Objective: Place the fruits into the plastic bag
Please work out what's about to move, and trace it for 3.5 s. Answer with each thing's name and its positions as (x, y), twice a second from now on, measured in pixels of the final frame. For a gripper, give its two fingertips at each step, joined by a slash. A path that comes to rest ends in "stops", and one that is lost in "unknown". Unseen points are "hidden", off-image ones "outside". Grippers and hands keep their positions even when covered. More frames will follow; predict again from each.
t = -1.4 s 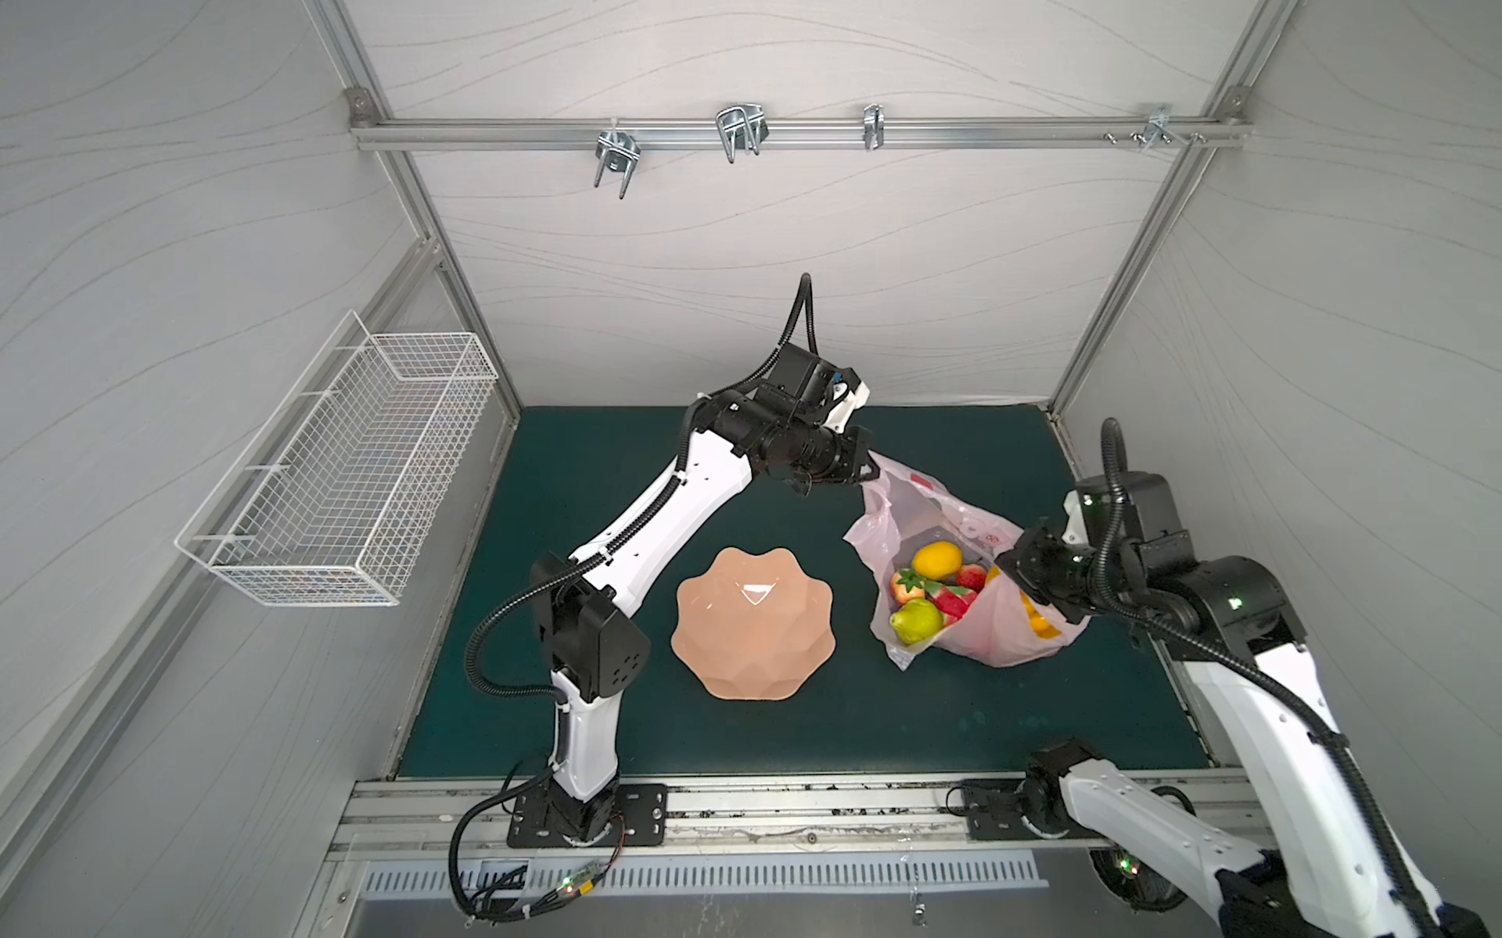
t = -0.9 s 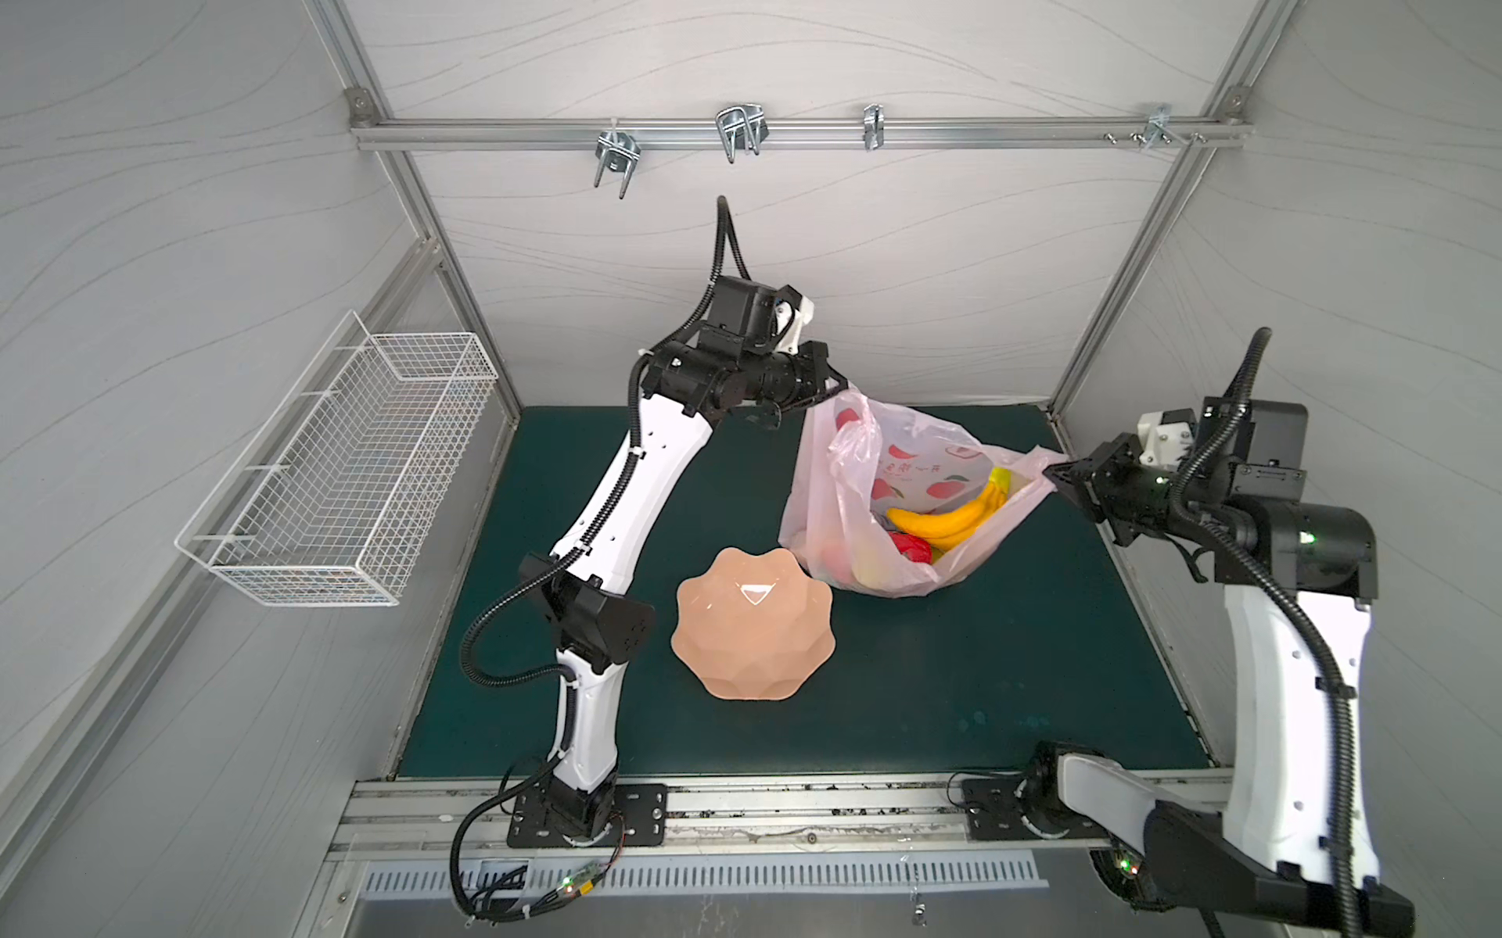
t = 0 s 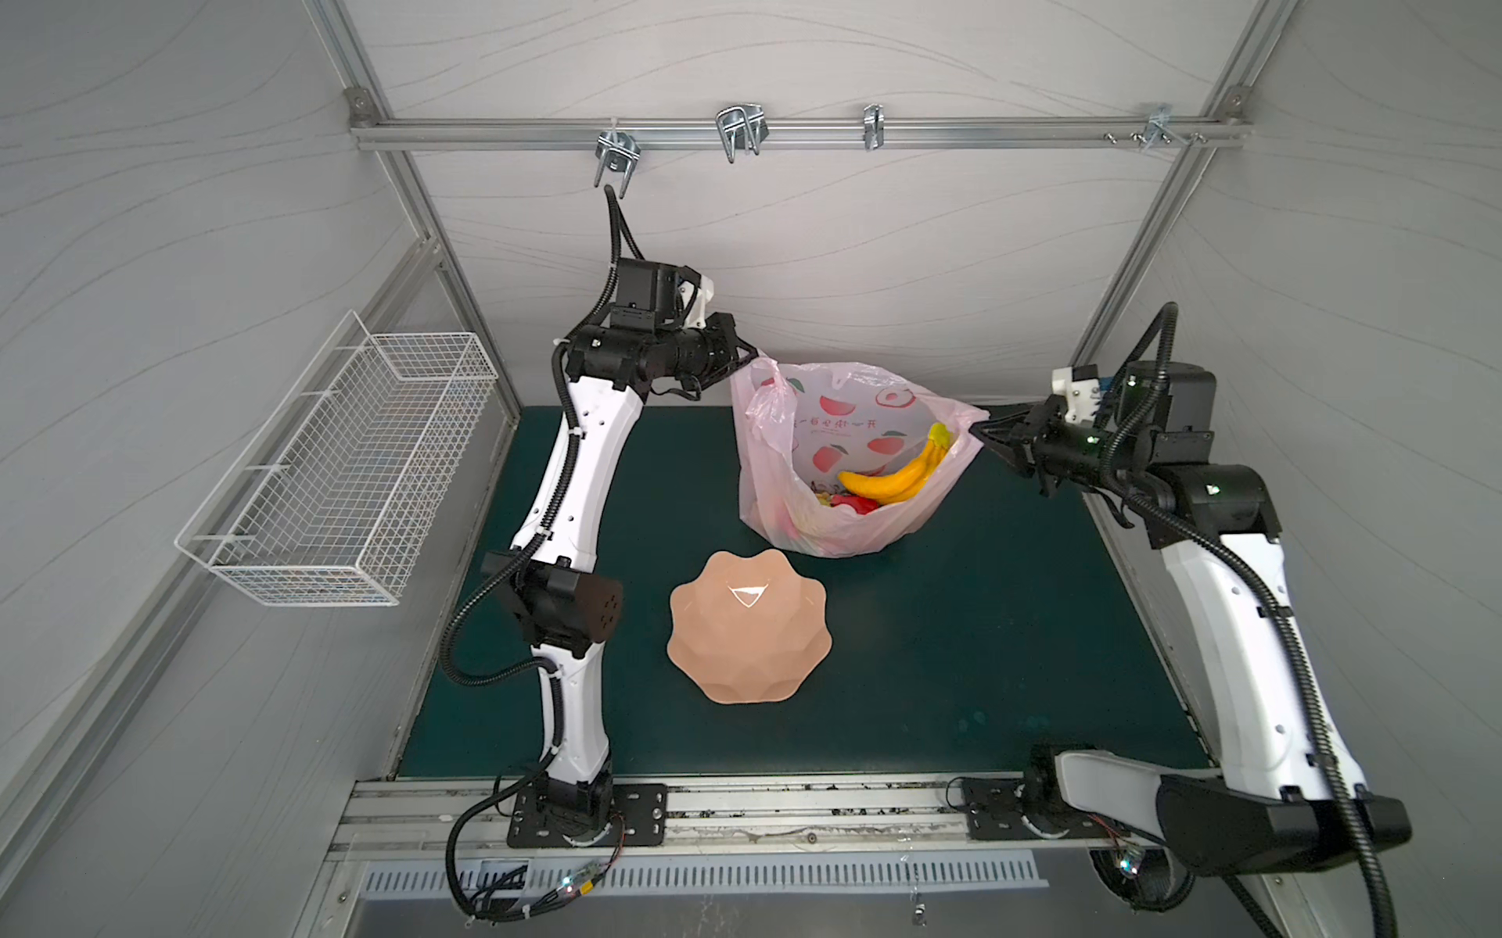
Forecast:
pink plastic bag of fruits: (847, 457) (835, 469) (822, 481) (812, 490) stops
left gripper: (756, 356)/(756, 349) (731, 361)/(734, 349) (707, 365)/(712, 349) (678, 380)/(684, 362) (631, 514)/(623, 478) (633, 578)/(627, 549) (648, 571)/(644, 545) (657, 563)/(655, 539)
right gripper: (972, 431)/(974, 424) (990, 447)/(985, 427) (1009, 463)/(996, 429) (1020, 469)/(1004, 433) (999, 503)/(1006, 477) (984, 551)/(990, 527) (959, 562)/(962, 537) (941, 560)/(943, 535)

